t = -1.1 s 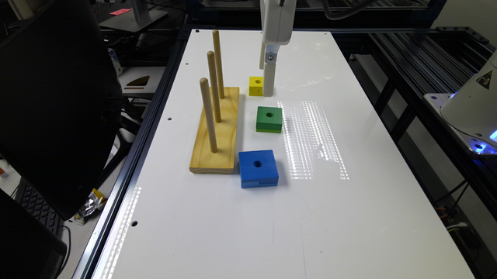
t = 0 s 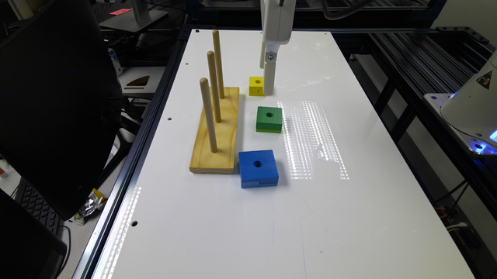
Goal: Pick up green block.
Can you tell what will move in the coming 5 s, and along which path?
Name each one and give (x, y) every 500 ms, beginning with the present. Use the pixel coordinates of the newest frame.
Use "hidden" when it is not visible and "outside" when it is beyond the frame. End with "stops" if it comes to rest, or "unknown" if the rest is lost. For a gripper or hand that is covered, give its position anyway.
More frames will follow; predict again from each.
gripper: (268, 71) (267, 68) (268, 68) (269, 74) (266, 73) (264, 79) (260, 91) (260, 91) (260, 97) stops

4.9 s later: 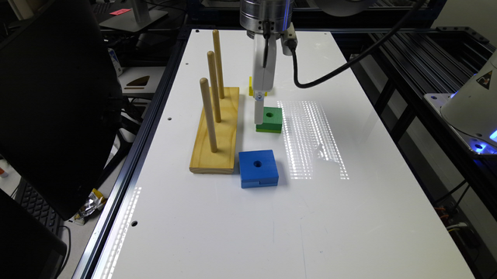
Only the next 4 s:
green block: (269, 119) (269, 119) (269, 119) (270, 119) (270, 119) (270, 119) (268, 112) (271, 91) (273, 77)
gripper: (260, 99) (264, 102) (267, 105) (267, 110) (266, 115) (266, 115) (264, 108) (266, 88) (269, 75)

